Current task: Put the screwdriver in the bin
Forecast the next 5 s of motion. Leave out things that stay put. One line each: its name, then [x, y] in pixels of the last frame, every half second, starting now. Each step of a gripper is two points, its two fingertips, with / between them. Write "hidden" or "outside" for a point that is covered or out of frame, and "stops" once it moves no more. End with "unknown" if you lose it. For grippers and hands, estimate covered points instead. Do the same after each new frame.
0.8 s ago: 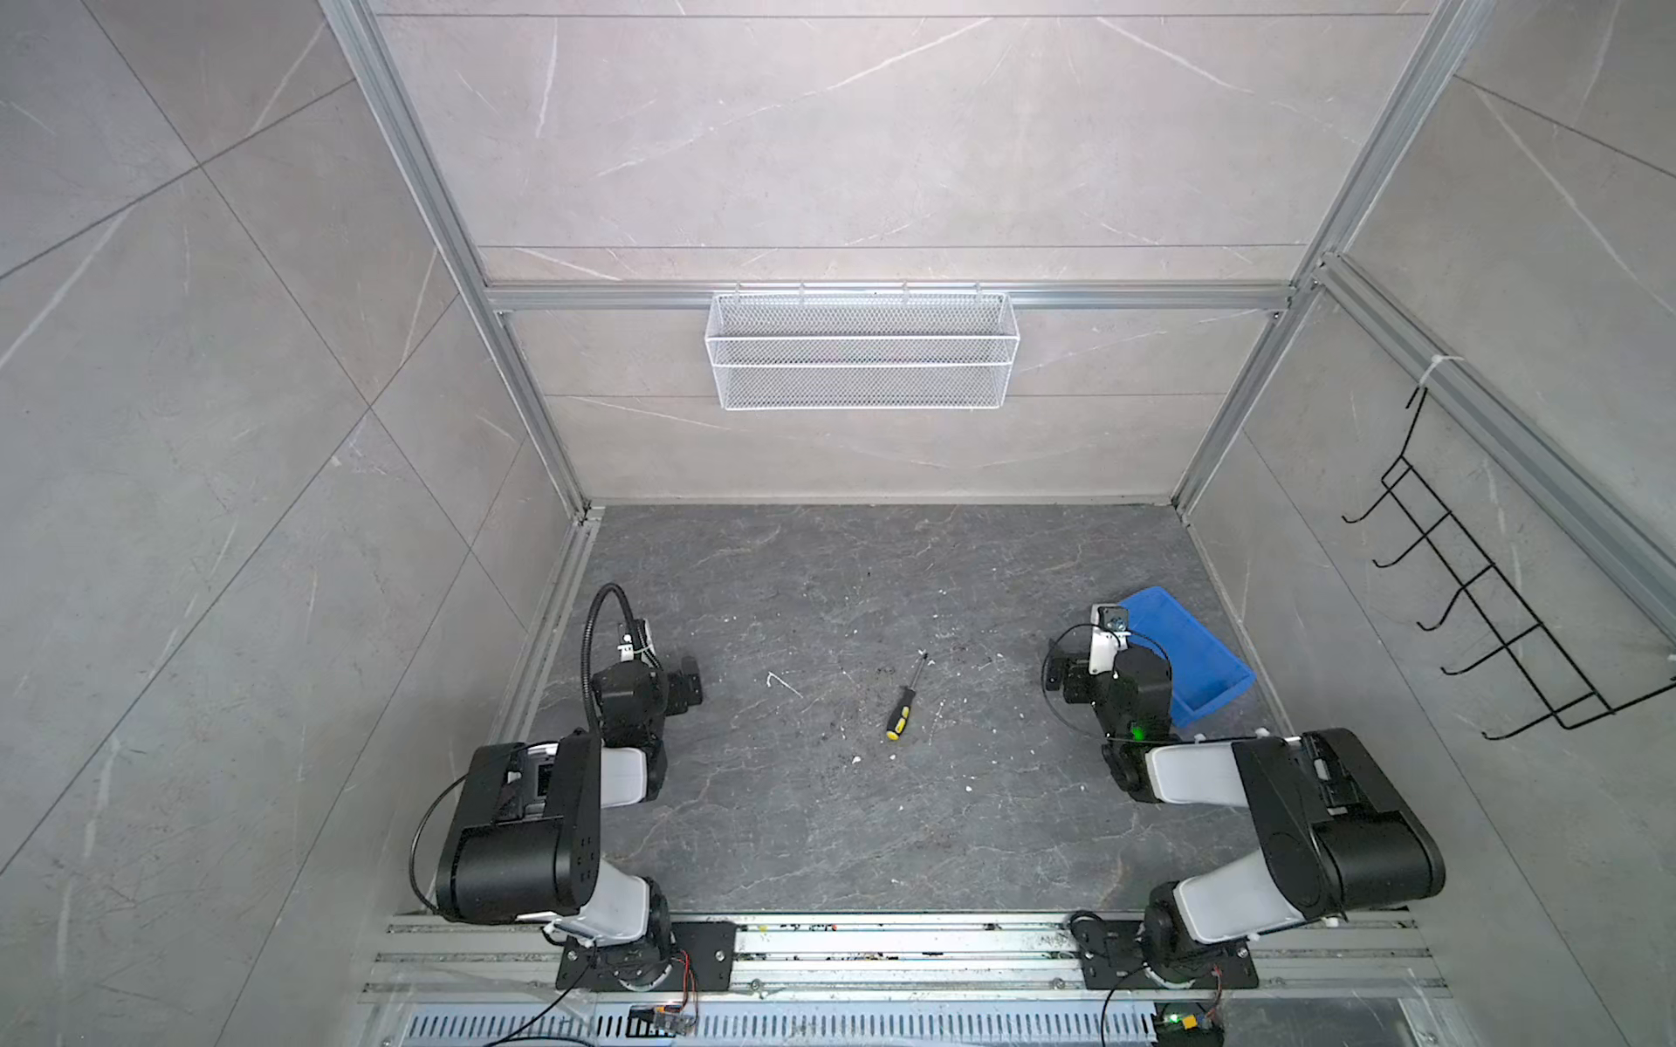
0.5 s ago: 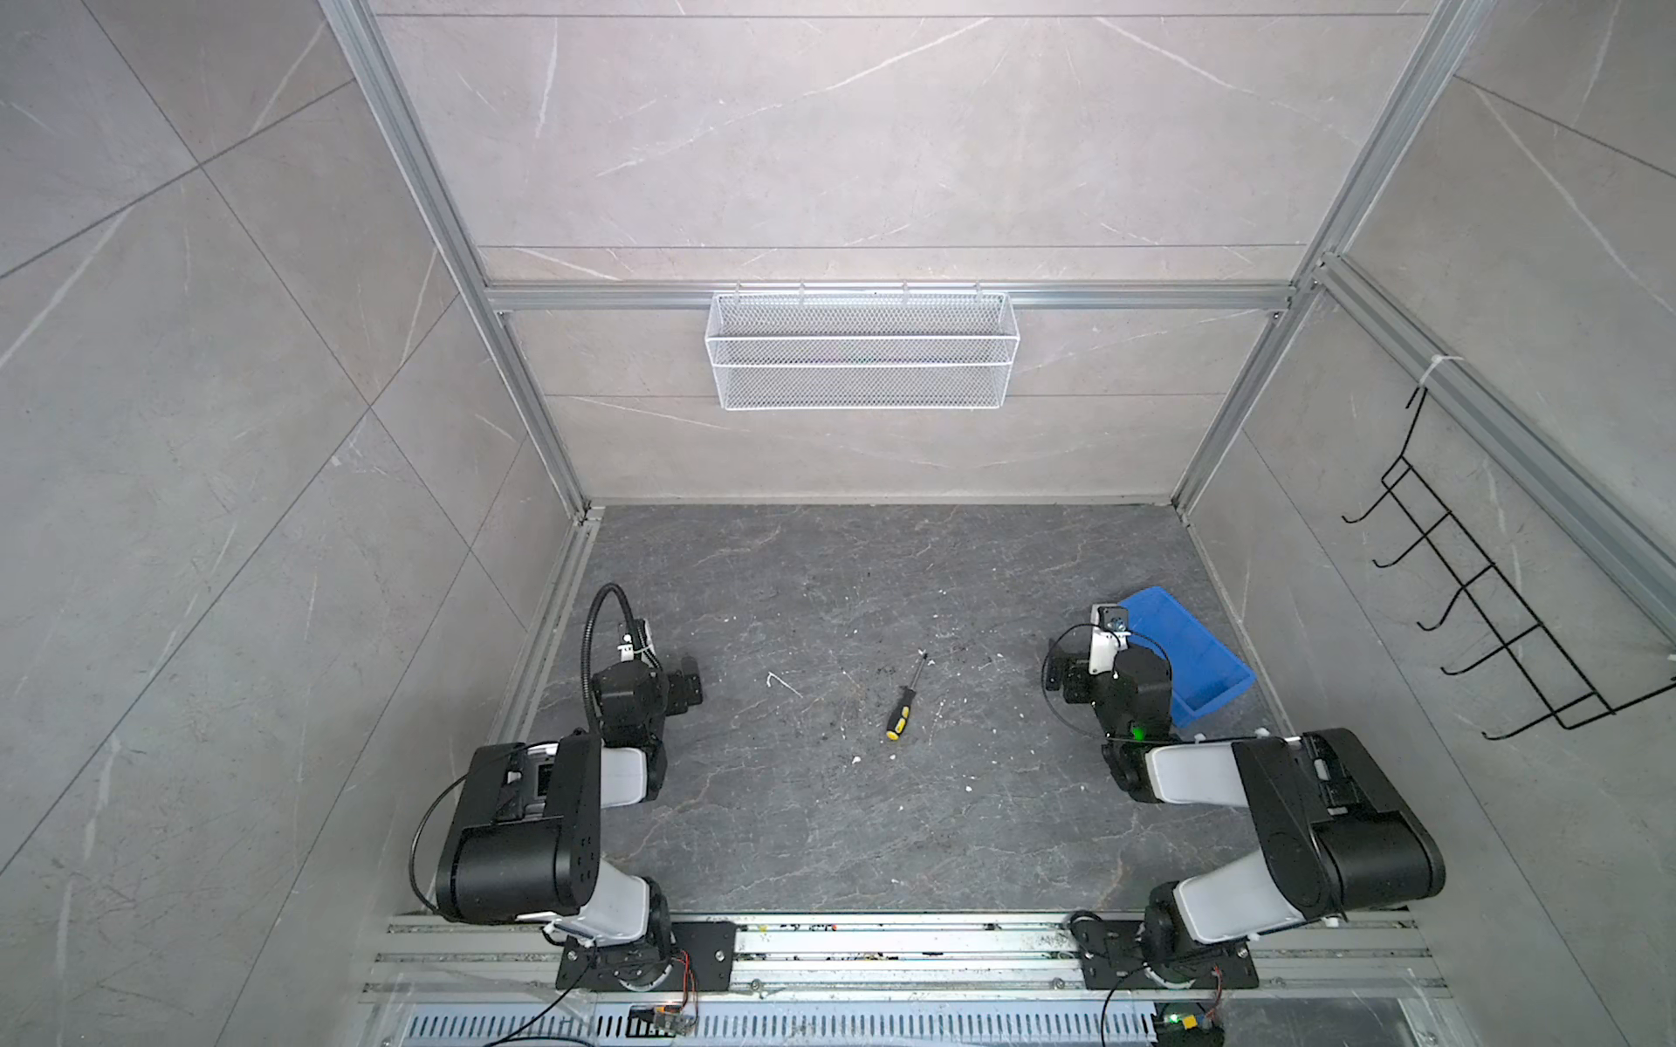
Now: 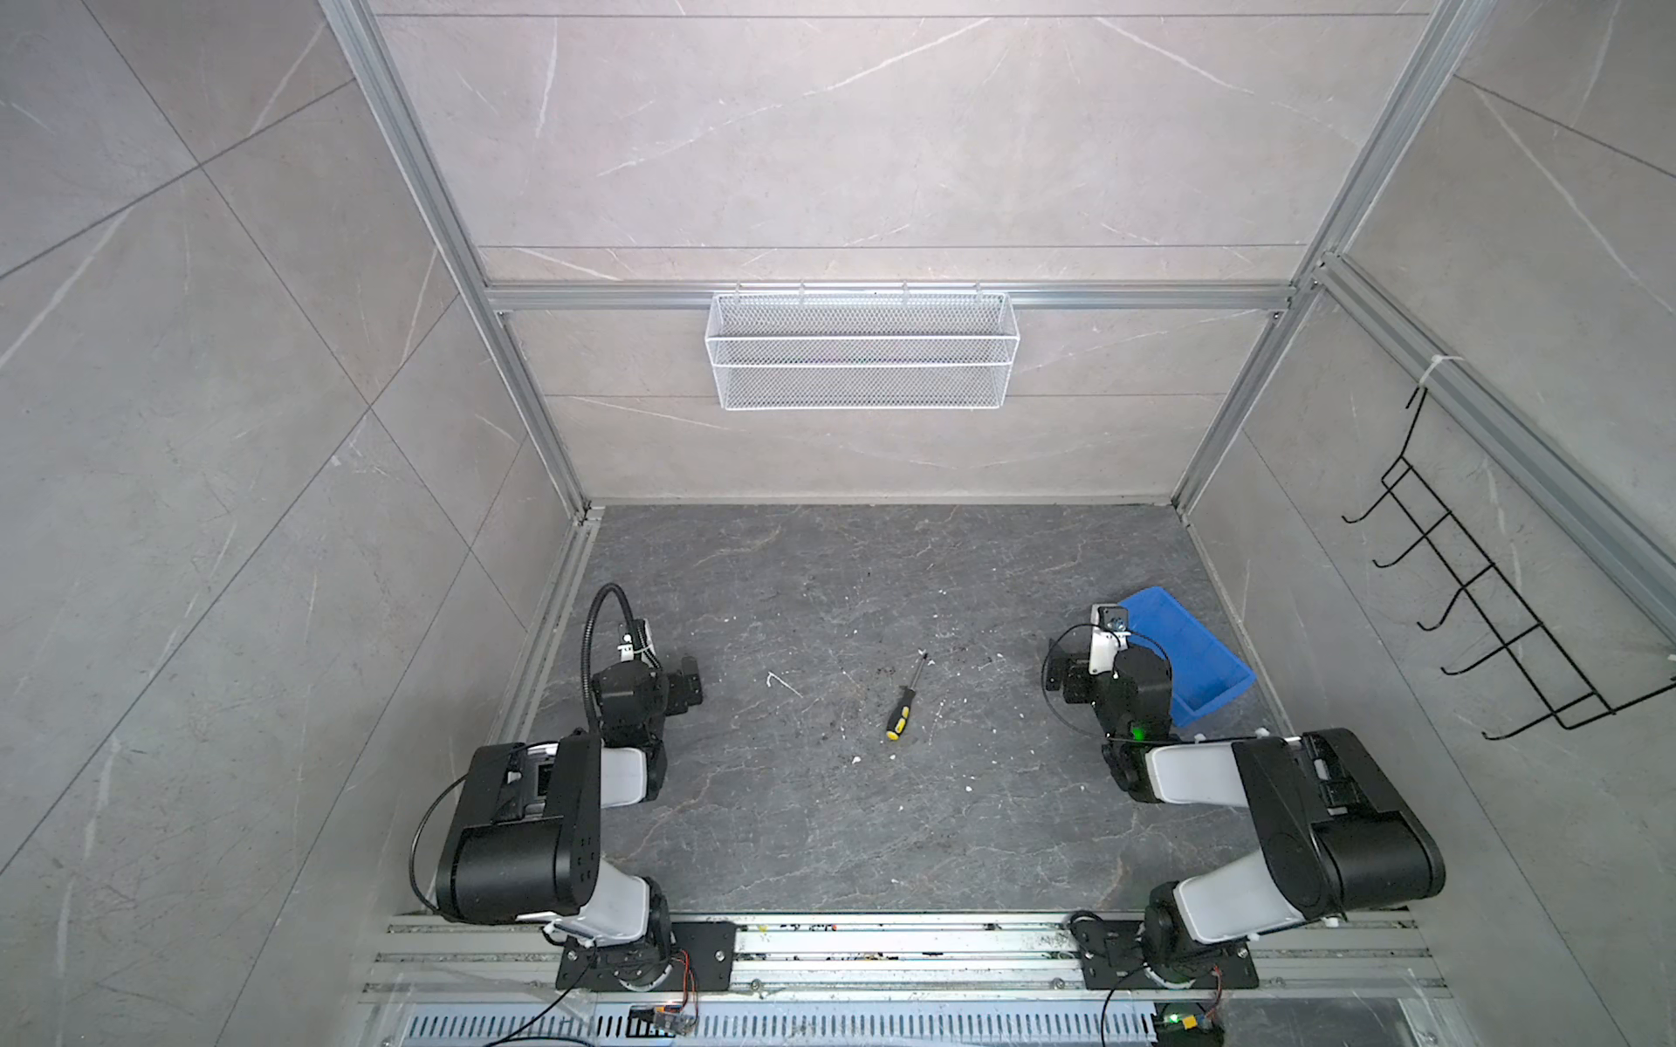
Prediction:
black and yellow screwdriver: [904, 701] [904, 701] [904, 701] [904, 701] [904, 701] hidden hidden hidden hidden [979, 610] hidden
left gripper: [697, 691]/[691, 675] [697, 662]/[691, 644] [719, 721]/[711, 704] [741, 772]/[738, 754] [744, 798]/[733, 775] [744, 802]/[735, 776] [745, 804]/[738, 777] [750, 804]/[745, 779] [778, 800]/[772, 777] [844, 771]/[838, 749] [924, 749]/[917, 728]
right gripper: [1047, 681]/[1053, 657] [1058, 667]/[1063, 641] [987, 684]/[991, 656] [909, 704]/[917, 678] [877, 715]/[906, 717] [882, 713]/[908, 717] [888, 712]/[908, 717] [892, 711]/[905, 716] [896, 703]/[909, 707] [960, 676]/[973, 675] [1046, 660]/[1060, 655]

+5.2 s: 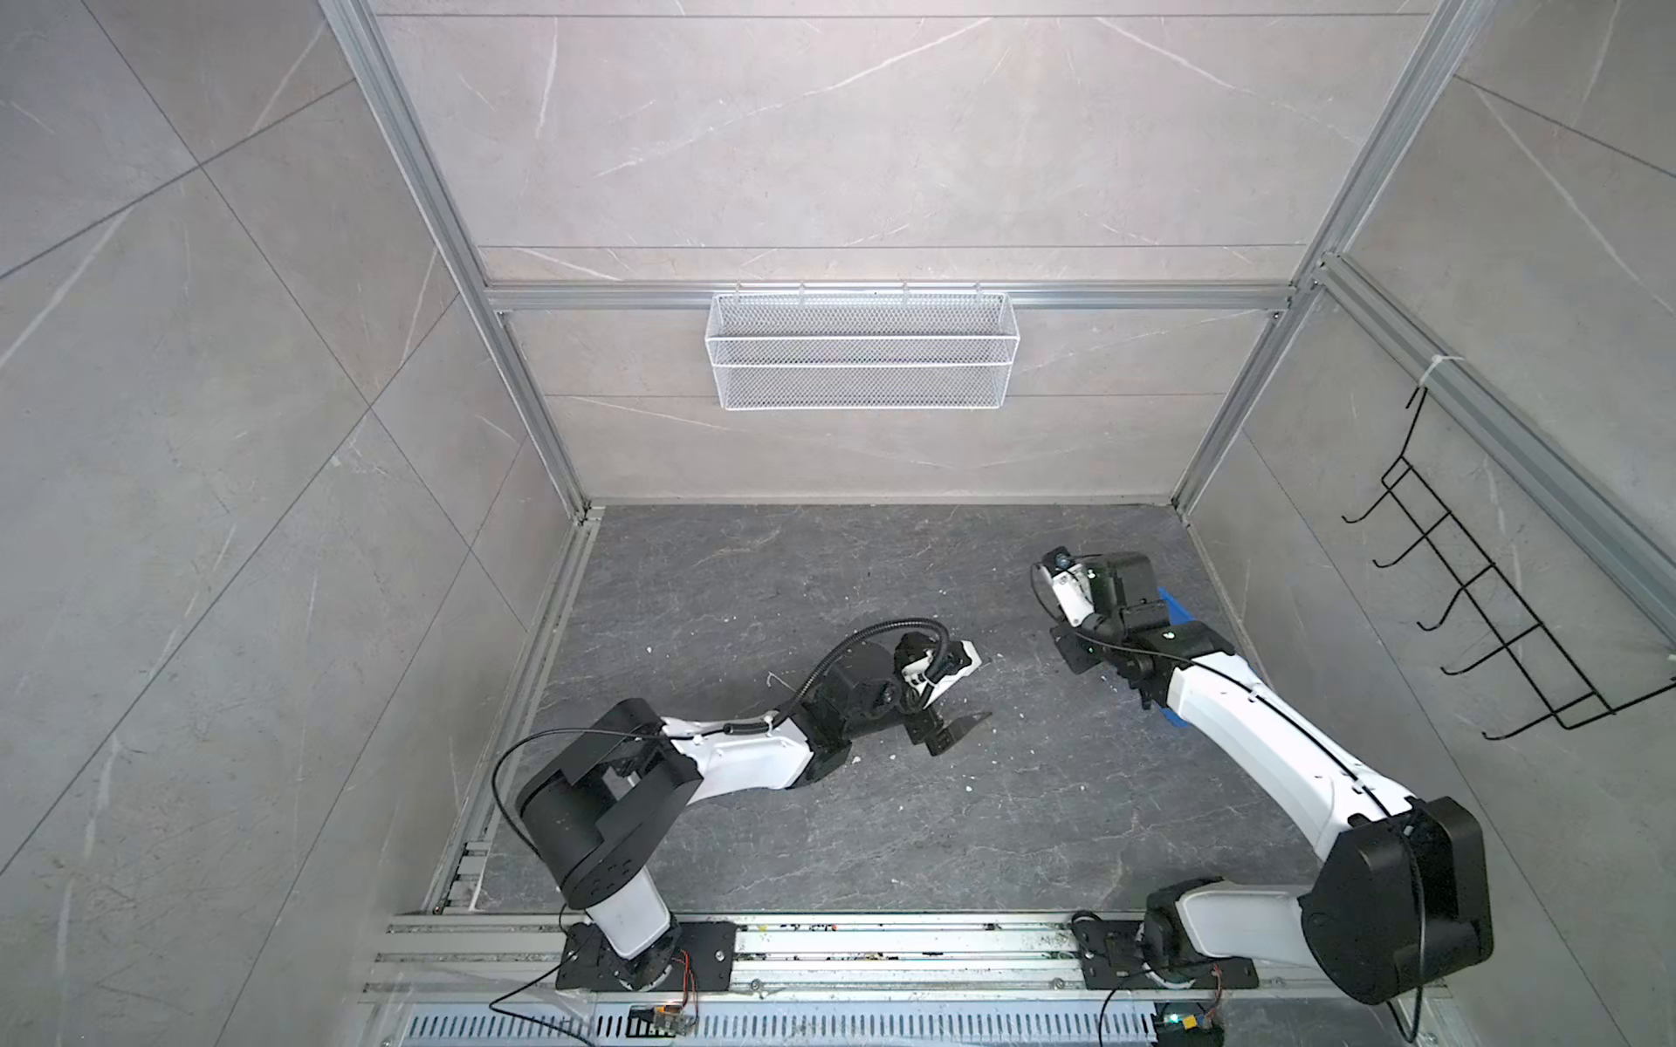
left gripper: [953, 743]/[945, 722] [979, 736]/[972, 715] [979, 736]/[972, 715] [977, 740]/[969, 718] [955, 743]/[947, 720] [885, 726]/[879, 705] [786, 703]/[789, 678] [729, 698]/[730, 676] [706, 697]/[704, 678] stops
right gripper: [1076, 657]/[1089, 652] [1144, 660]/[1157, 653] [1160, 671]/[1170, 663] [1159, 674]/[1181, 659] [1151, 656]/[1171, 641] [1130, 650]/[1136, 624] [1080, 682]/[1083, 653] [1058, 691]/[1061, 664] stops

